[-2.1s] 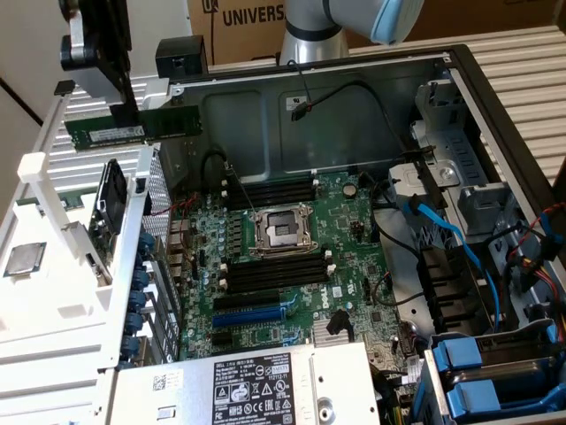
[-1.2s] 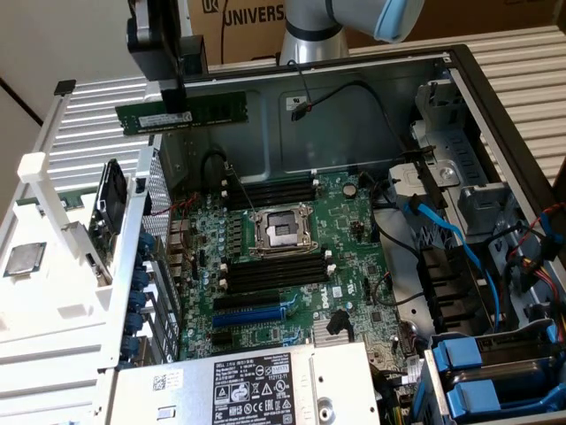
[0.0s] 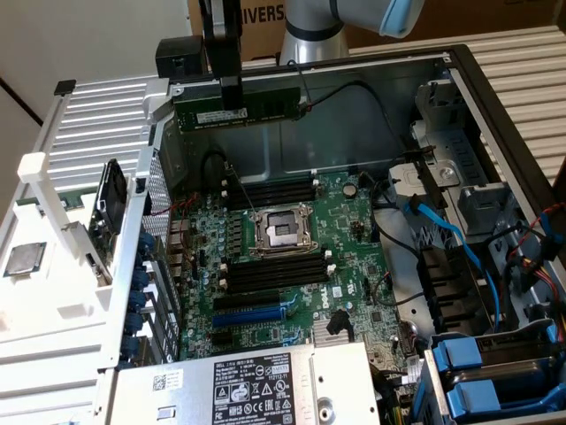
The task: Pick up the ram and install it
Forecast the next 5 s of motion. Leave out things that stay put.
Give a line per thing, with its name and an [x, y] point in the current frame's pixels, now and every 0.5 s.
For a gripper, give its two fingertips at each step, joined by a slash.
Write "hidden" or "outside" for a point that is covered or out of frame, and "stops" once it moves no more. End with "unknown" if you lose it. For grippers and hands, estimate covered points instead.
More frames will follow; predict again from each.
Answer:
green RAM stick: [238, 109] [245, 120] [251, 128] [257, 137] [258, 139] [258, 141] [258, 141] [259, 141] stops
black robot gripper: [233, 109]/[233, 104] [241, 120]/[241, 116] [247, 128]/[247, 123] [253, 137]/[253, 133] [254, 139]/[254, 134] [255, 140]/[255, 135] [255, 140]/[255, 135] [255, 140]/[255, 135] stops

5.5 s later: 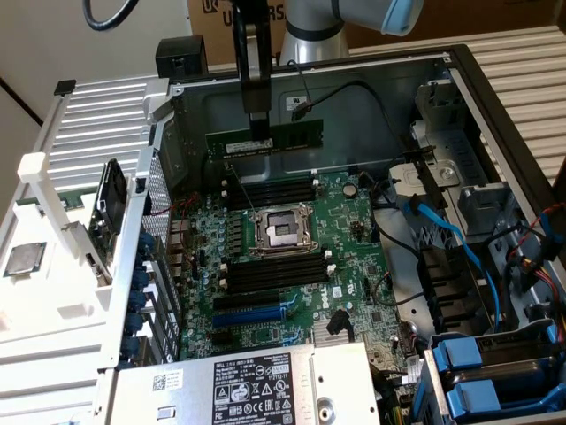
green RAM stick: [264, 140] [266, 147] [269, 155] [270, 161] [271, 166] [272, 171] [272, 176] [273, 184] [274, 190] [274, 194] [275, 200]
black robot gripper: [261, 140]/[261, 135] [263, 147]/[263, 143] [265, 154]/[265, 150] [266, 161]/[266, 156] [267, 166]/[267, 161] [268, 171]/[268, 166] [269, 176]/[269, 172] [270, 183]/[270, 179] [271, 189]/[271, 185] [271, 194]/[271, 189] [271, 200]/[271, 196]

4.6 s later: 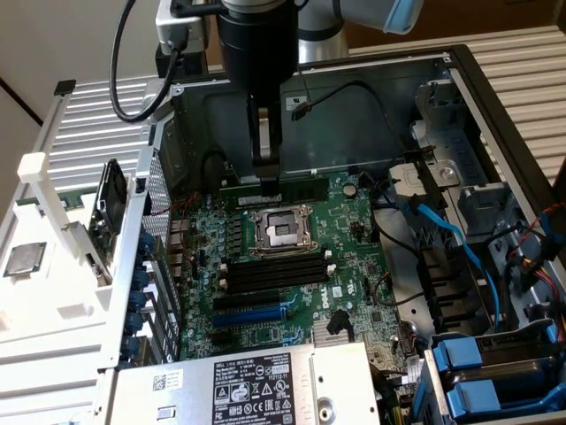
green RAM stick: [274, 195] [275, 201] [276, 207] [276, 213] [277, 220] [278, 227] [278, 234] [279, 240] [278, 242] [278, 245] [277, 247]
black robot gripper: [271, 195]/[271, 190] [271, 201]/[271, 197] [272, 208]/[272, 204] [273, 215]/[272, 210] [273, 221]/[273, 217] [274, 228]/[273, 224] [274, 235]/[274, 231] [274, 242]/[274, 237] [274, 245]/[274, 240] [274, 248]/[273, 244] [273, 250]/[273, 246]

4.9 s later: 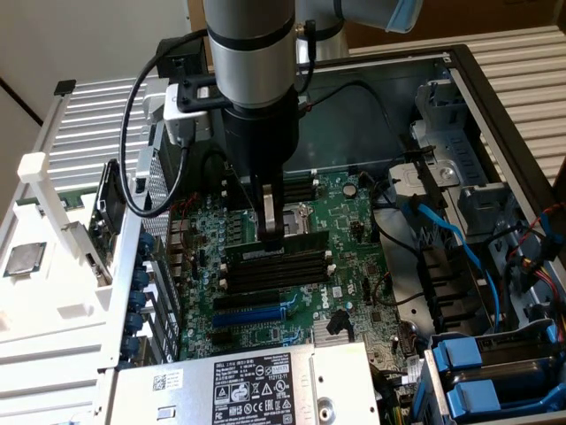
green RAM stick: [277, 246] [276, 248] [277, 249] [278, 250] [278, 252] [278, 255] [278, 259] stops
black robot gripper: [273, 250]/[273, 245] [273, 251]/[273, 247] [274, 251]/[274, 247] [274, 253]/[274, 248] [274, 255]/[274, 250] [274, 258]/[274, 253] [275, 262]/[275, 257] stops

